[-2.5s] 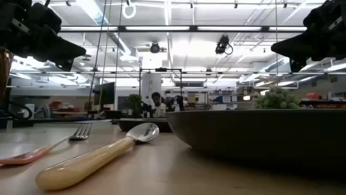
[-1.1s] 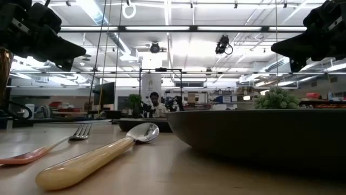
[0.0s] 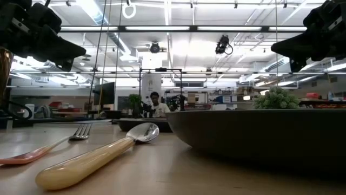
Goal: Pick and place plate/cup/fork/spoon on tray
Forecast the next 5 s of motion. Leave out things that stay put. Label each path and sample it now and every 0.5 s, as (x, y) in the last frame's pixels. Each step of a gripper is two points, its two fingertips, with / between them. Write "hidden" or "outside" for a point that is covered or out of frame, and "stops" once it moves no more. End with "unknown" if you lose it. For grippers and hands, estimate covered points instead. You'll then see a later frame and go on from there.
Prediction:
amber textured cup: (2, 82) (2, 82) (2, 82) (2, 82) (2, 82) (2, 82) (2, 82) (3, 83) (3, 82) (2, 80) (23, 70)
left black gripper: (85, 51)/(86, 53) (79, 55)/(80, 57) (13, 47)/(15, 48) (0, 57)/(2, 58) (0, 65)/(2, 66) (0, 62)/(4, 63) (0, 62)/(4, 63) (0, 69)/(3, 68) (0, 71)/(2, 70) (0, 67)/(2, 67) (29, 59)/(30, 59)

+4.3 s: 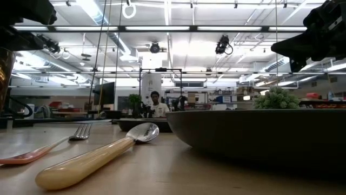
amber textured cup: (3, 82) (1, 79) (56, 56) (127, 75) (191, 88) (220, 86) (216, 96) (206, 102) (207, 104) stops
left black gripper: (0, 68)/(3, 68) (0, 66)/(0, 66) (74, 49)/(76, 48) (132, 63)/(135, 62) (186, 74)/(188, 73) (212, 76)/(214, 75) (210, 89)/(212, 88) (201, 96)/(205, 94) (202, 95)/(205, 93) (204, 91)/(207, 91) (199, 95)/(201, 95)

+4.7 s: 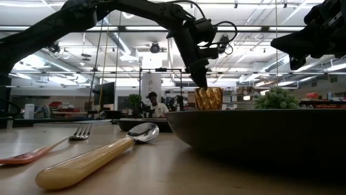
amber textured cup: (209, 105) (209, 105) (209, 105) (211, 105) (219, 105) (224, 106) (226, 106) (230, 106) (234, 106) (237, 106) (240, 107)
left black gripper: (205, 90)/(207, 89) (195, 99)/(197, 99) (186, 108)/(188, 108) (192, 107)/(194, 106) (209, 99)/(211, 98) (214, 96)/(217, 95) (217, 101)/(219, 100) (222, 101)/(225, 100) (222, 105)/(225, 104) (226, 106)/(228, 104) (230, 104)/(232, 103)

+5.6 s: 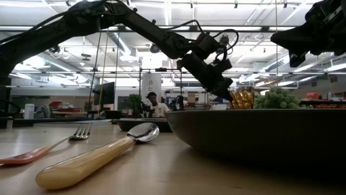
dark round plate: (275, 138) (275, 138) (275, 138) (275, 138) (275, 138) (275, 138) (275, 138) (275, 138) (274, 138) (265, 137) (254, 137)
left black gripper: (231, 101)/(233, 100) (212, 108)/(215, 107) (194, 115)/(196, 114) (191, 118)/(194, 116) (187, 120)/(189, 118) (198, 122)/(201, 119) (207, 123)/(210, 119) (216, 123)/(218, 118) (218, 122)/(220, 117) (222, 119)/(223, 116) (223, 117)/(224, 115)

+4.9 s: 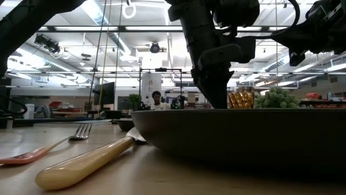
dark round plate: (254, 137) (254, 137) (255, 118) (257, 135) (244, 120) (231, 105) (224, 100) (225, 112) (226, 114) (229, 119) (229, 119)
left black gripper: (222, 117)/(223, 115) (227, 116)/(228, 114) (223, 132)/(224, 130) (222, 128)/(223, 126) (213, 114)/(214, 114) (205, 101)/(204, 102) (199, 97)/(197, 98) (197, 109)/(196, 110) (198, 109)/(196, 110) (196, 109)/(193, 109) (176, 107)/(174, 107)

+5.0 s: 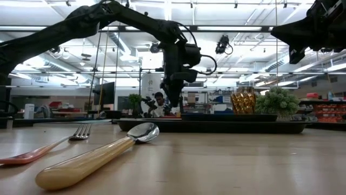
left black gripper: (176, 107)/(174, 107) (178, 107)/(176, 107) (180, 107)/(178, 106) (184, 108)/(185, 108) (183, 103)/(185, 103) (142, 96)/(146, 96) (82, 102)/(86, 101) (59, 112)/(64, 111) (54, 124)/(71, 122) (55, 131)/(75, 129) (53, 136)/(73, 136)

